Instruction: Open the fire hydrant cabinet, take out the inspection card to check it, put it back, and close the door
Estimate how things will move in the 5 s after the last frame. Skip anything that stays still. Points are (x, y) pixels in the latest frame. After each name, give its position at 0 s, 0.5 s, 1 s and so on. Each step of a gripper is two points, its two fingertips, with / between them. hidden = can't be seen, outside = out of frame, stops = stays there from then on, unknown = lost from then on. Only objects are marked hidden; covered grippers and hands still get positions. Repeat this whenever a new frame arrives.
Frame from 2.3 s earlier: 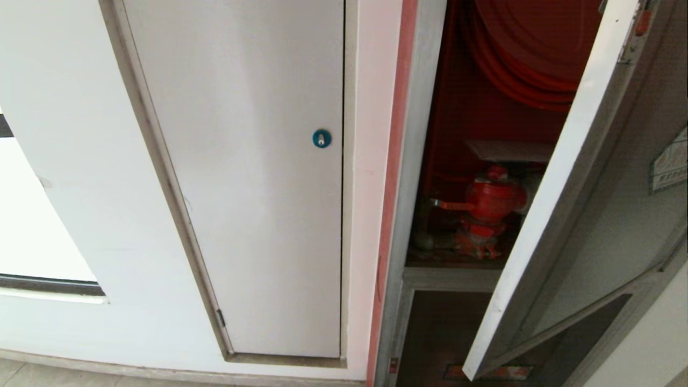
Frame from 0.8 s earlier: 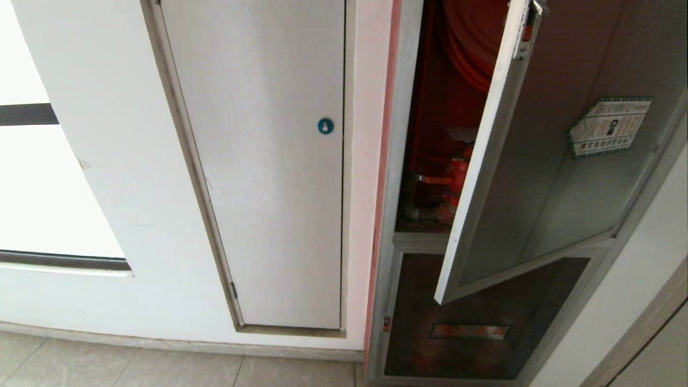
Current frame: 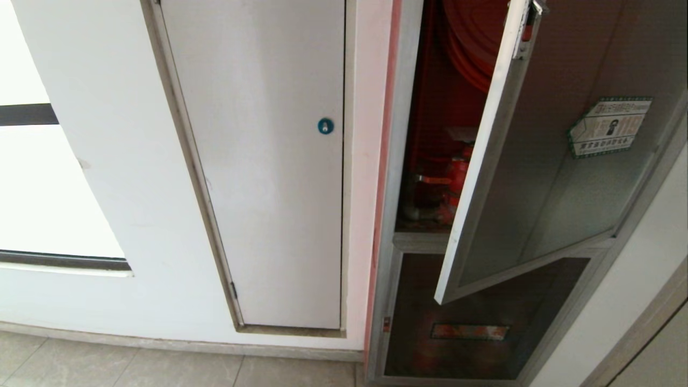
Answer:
metal-framed glass cabinet door: (570, 127) (570, 127) (570, 127) (570, 127) (570, 127) (570, 127) (570, 127) (570, 127) (574, 129) (589, 141) (612, 170)
right gripper: outside outside (469, 198)/(473, 191) (443, 149)/(449, 144) (440, 114)/(448, 109) (447, 97)/(455, 92) (455, 83)/(462, 79) (467, 79)/(474, 74) (483, 75)/(490, 71) (511, 68)/(519, 65) (572, 66)/(580, 61)

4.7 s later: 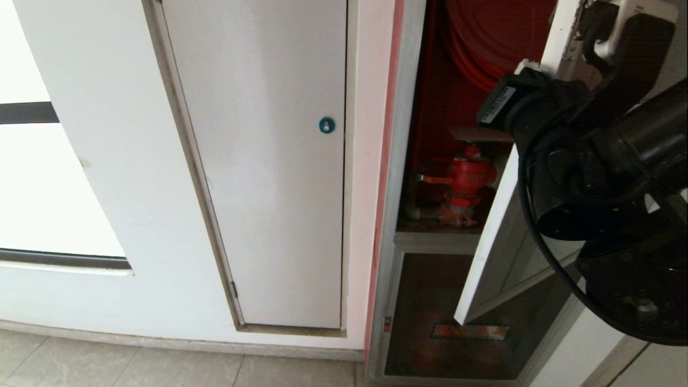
metal-framed glass cabinet door: (595, 145) (621, 182) (642, 230) (654, 259) (659, 243) (660, 228) (661, 220) (661, 217) stops
right gripper: (521, 66)/(529, 62) (597, 67)/(606, 61) (643, 68)/(651, 60) outside outside outside outside outside outside outside outside

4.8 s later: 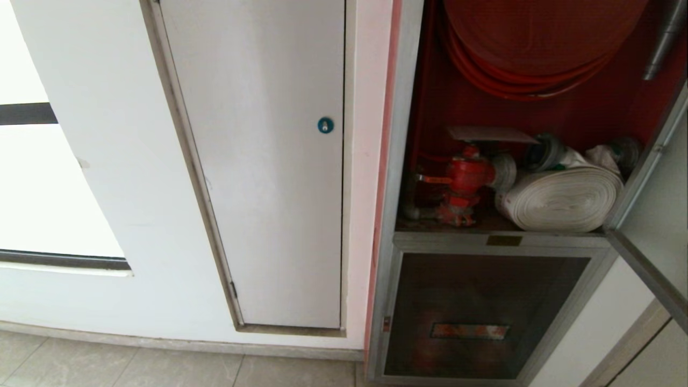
metal-framed glass cabinet door: (661, 213) (661, 213) (661, 213) (661, 213) (661, 213) (661, 213) (661, 213) (661, 213) (661, 213) (661, 214) (669, 239)
inspection card in plastic sleeve: (492, 134) (492, 134) (492, 134) (492, 134) (492, 134) (492, 134) (492, 134) (492, 134) (492, 134) (493, 135) (505, 141)

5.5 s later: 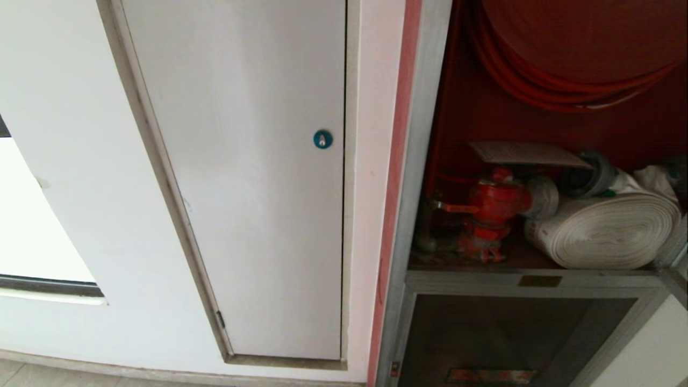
inspection card in plastic sleeve: (528, 154) (571, 175) (609, 194) (617, 197) stops

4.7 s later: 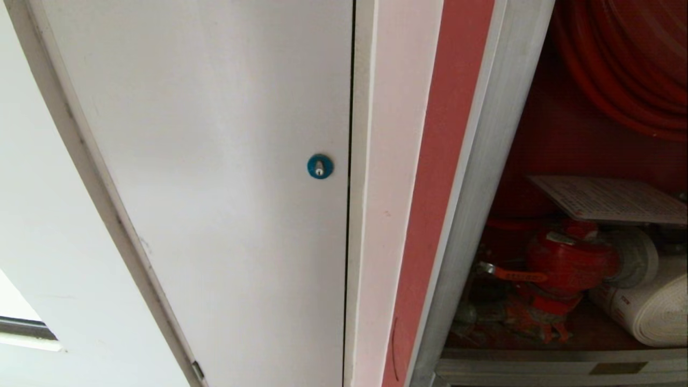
inspection card in plastic sleeve: (620, 199) (620, 199) (620, 199) (622, 198) (628, 195) (630, 198) (632, 207) (638, 206) (650, 186) (662, 164) (659, 200)
right gripper: outside outside outside (657, 228)/(673, 200) (658, 210)/(662, 201) (668, 213)/(672, 204) outside outside outside outside outside

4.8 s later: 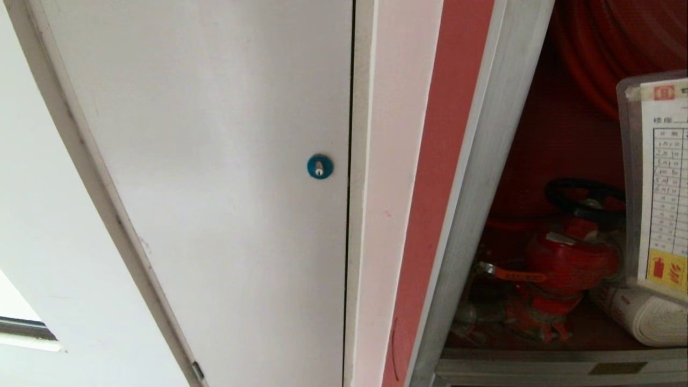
inspection card in plastic sleeve: (662, 185) (654, 224) (626, 211) (552, 161) (488, 143) (448, 150) (463, 182) (484, 193) (520, 204) (547, 229) (561, 226)
right gripper: outside outside (661, 332)/(665, 329) (581, 292)/(585, 290) (495, 260)/(500, 258) (452, 257)/(457, 255) (469, 299)/(474, 296) (490, 319)/(494, 315) (538, 353)/(542, 350) outside outside

